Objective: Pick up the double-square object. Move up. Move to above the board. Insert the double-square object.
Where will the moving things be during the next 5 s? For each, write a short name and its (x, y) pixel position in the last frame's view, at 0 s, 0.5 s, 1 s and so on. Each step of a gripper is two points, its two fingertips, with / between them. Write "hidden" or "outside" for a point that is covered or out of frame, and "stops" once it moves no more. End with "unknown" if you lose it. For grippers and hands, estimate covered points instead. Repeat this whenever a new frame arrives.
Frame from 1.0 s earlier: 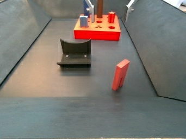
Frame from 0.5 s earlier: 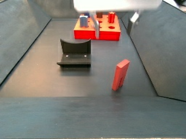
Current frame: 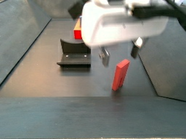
red double-square peg: (121, 75) (120, 74) (119, 73) (118, 71) (118, 67) (120, 59) (125, 42) (133, 22) (139, 6) (136, 1) hidden
gripper: (107, 63)/(131, 57) (111, 81)/(132, 71) (117, 80)/(126, 75) (115, 77)/(124, 73) (114, 75)/(124, 71) (116, 64)/(127, 60) (122, 47)/(132, 45) (129, 27)/(141, 26) outside outside outside

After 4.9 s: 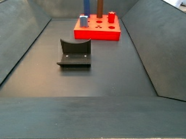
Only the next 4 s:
red double-square peg: hidden hidden hidden hidden hidden (88, 2) (88, 5) (86, 11) (85, 16)
gripper: outside outside outside outside outside outside (80, 6)/(87, 6) (82, 12)/(88, 13) (83, 20)/(89, 21)

